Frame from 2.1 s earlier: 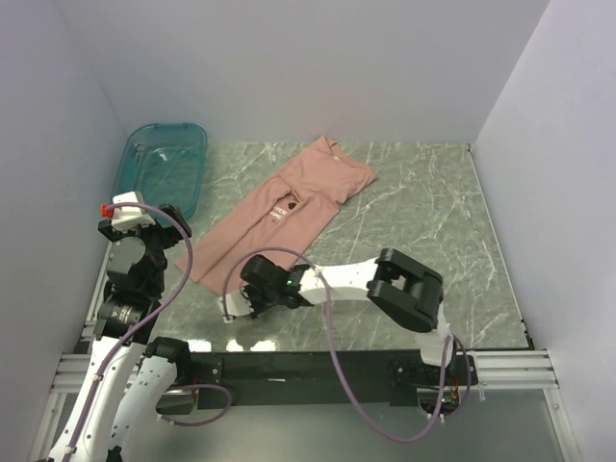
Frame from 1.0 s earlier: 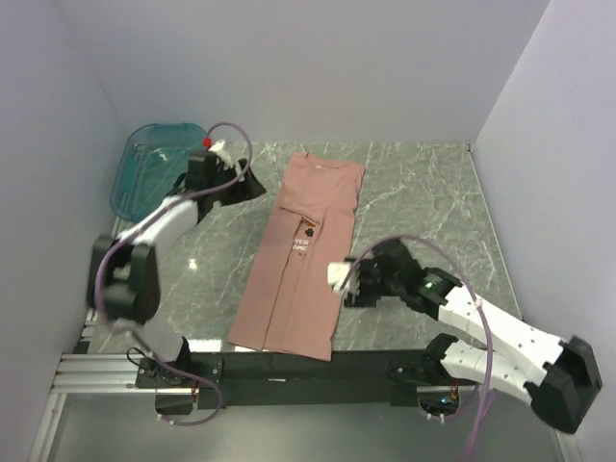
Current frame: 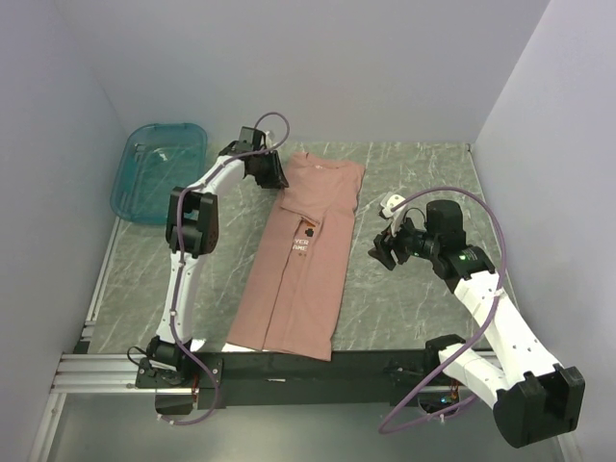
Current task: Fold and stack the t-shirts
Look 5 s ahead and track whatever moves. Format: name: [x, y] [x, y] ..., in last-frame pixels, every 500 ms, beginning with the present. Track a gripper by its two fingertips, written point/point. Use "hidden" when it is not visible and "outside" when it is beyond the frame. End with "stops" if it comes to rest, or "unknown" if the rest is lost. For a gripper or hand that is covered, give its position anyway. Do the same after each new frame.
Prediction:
pink t-shirt: [300, 255] [298, 256] [284, 244] [280, 239] stops
robot's left gripper: [283, 188]/[289, 186] [278, 189]/[278, 189] [251, 181]/[251, 181] [242, 177]/[247, 173] [202, 154]/[231, 151] [238, 237]/[255, 268] [255, 303]/[254, 323] [256, 320]/[253, 335] [258, 319]/[256, 330] [257, 324]/[257, 324] [258, 321]/[258, 321]
robot's right gripper: [369, 251]/[381, 234] [370, 251]/[383, 234] [371, 250]/[384, 233] [373, 250]/[386, 233] [365, 282]/[367, 254] [344, 298]/[339, 269] [345, 298]/[340, 270] [343, 299]/[339, 271] [342, 302]/[336, 274] [334, 322]/[324, 297] [325, 328]/[316, 311]

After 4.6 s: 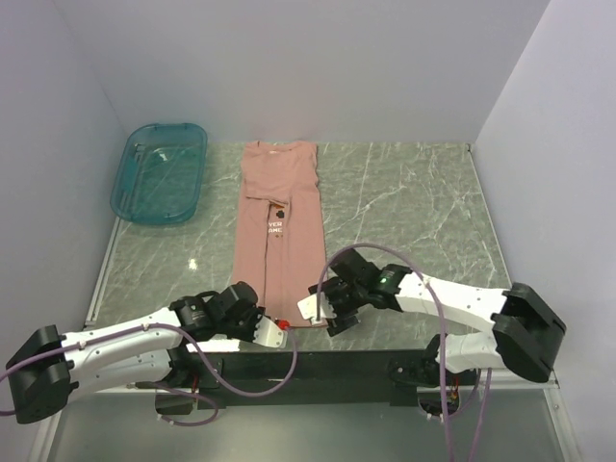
pink t-shirt: [280, 238] [280, 238] [280, 238] [280, 228] [280, 213] [280, 204] [280, 197] stops
robot's left gripper: [257, 324]/[257, 324] [258, 322]/[258, 322] [256, 323]/[256, 323] [257, 301]/[257, 301] [260, 229]/[260, 229] [264, 204]/[264, 204] [264, 188]/[264, 188] [264, 188]/[264, 188] [244, 147]/[263, 172] [237, 199]/[261, 210] [225, 241]/[249, 236]
robot's right gripper: [329, 325]/[318, 301] [323, 327]/[316, 312] [317, 319]/[317, 319] [315, 291]/[315, 291] [311, 239]/[311, 239] [308, 208]/[308, 208] [308, 189]/[308, 189] [309, 189]/[309, 189] [312, 178]/[323, 168] [312, 254]/[312, 235] [315, 247]/[316, 227]

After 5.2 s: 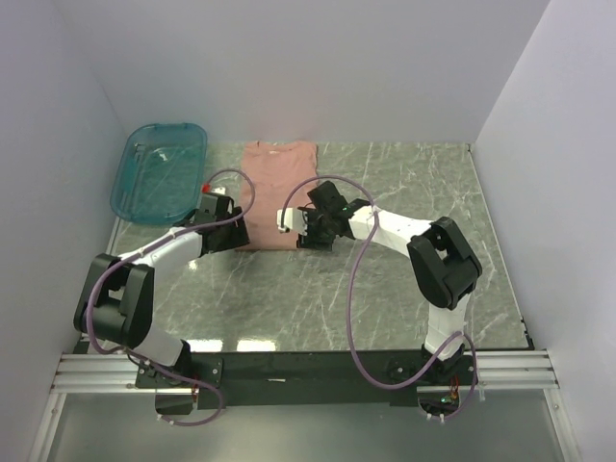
pink t-shirt: [280, 197] [280, 197] [280, 197] [280, 197] [280, 197] [284, 207] [293, 223] [298, 225] [298, 210] [298, 198] [300, 193]
robot's left gripper: [229, 245]/[248, 240] [227, 234]/[241, 245] [242, 235]/[248, 248] [244, 243]/[247, 251] [246, 243]/[246, 243] [244, 247]/[244, 247] [265, 279]/[265, 280] [262, 246]/[262, 246] [266, 193]/[266, 193] [266, 167]/[267, 167] [275, 153]/[275, 154]
robot's right gripper: [315, 246]/[315, 227] [322, 254]/[318, 236] [325, 253]/[319, 236] [322, 253]/[317, 236] [319, 254]/[314, 239] [316, 246]/[316, 246] [335, 280]/[335, 280] [335, 246]/[335, 246] [324, 188]/[324, 188] [328, 170]/[328, 170] [334, 165]/[334, 165]

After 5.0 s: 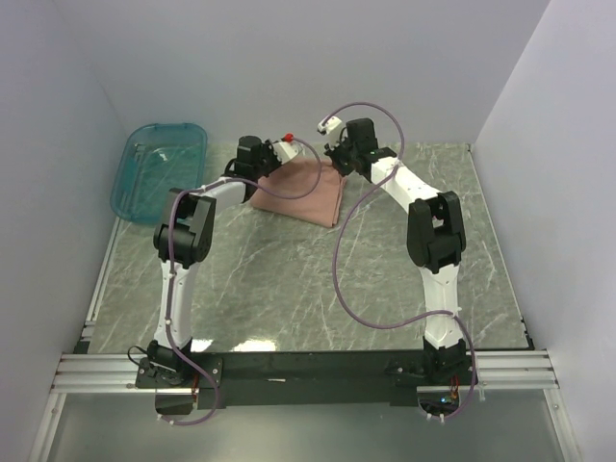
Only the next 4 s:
pink t-shirt: [300, 193] [301, 191] [301, 191] [301, 191] [301, 191] [322, 192] [412, 203] [432, 206] [432, 206]
robot's left gripper: [276, 154]/[276, 154] [279, 154]/[279, 154] [252, 120]/[278, 135] [195, 139]/[225, 137] [186, 203]/[217, 202] [182, 223]/[213, 221] [185, 228]/[215, 227] [186, 228]/[216, 227] [183, 233]/[215, 228]
robot's right gripper: [335, 166]/[335, 166] [339, 167]/[339, 167] [341, 165]/[357, 158] [333, 192]/[349, 196] [329, 201]/[337, 204] [350, 203]/[350, 203] [442, 212]/[442, 212] [470, 204]/[486, 202] [422, 225]/[438, 221]

